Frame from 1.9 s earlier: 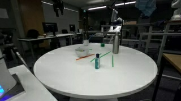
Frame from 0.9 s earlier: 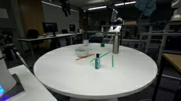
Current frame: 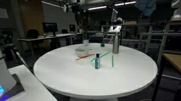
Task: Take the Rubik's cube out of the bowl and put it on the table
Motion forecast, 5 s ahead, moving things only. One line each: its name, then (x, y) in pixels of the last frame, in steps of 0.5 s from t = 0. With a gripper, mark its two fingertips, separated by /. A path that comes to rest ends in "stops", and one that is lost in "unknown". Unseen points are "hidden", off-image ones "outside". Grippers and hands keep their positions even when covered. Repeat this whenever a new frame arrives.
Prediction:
gripper: (81, 25)/(79, 25) (85, 29)/(83, 29) (85, 33)/(83, 33) (82, 38)/(81, 37) (81, 40)/(81, 40) (79, 43)/(79, 42) (80, 45)/(78, 43) (80, 48)/(78, 46) (81, 49)/(78, 48) (83, 49)/(81, 48) (85, 49)/(83, 48)

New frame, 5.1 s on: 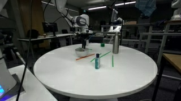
Rubik's cube: (82, 53) (82, 53) (82, 53) (82, 53) (82, 53) (82, 53) (82, 48) (81, 42) (80, 38) (75, 41) (70, 44)
gripper: (85, 49)/(83, 48) (84, 49)/(83, 48) (83, 51)/(83, 49) (82, 52)/(82, 51) (81, 53)/(81, 52) (81, 54)/(80, 53) (81, 52)/(81, 51) (82, 45)/(81, 44) (78, 37)/(78, 37) (71, 40)/(71, 40) (65, 44)/(67, 44)

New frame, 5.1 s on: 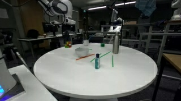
Rubik's cube: (68, 45) (68, 47) (65, 52) (65, 55) (67, 57) (68, 60) (70, 61) stops
gripper: (65, 45)/(67, 44) (65, 47)/(67, 46) (61, 53)/(63, 51) (62, 56)/(64, 54) (64, 58)/(66, 56) (65, 60)/(67, 59) (67, 62)/(68, 60) (67, 62)/(69, 59) (68, 59)/(70, 56) (64, 41)/(66, 40) (59, 26)/(60, 26)

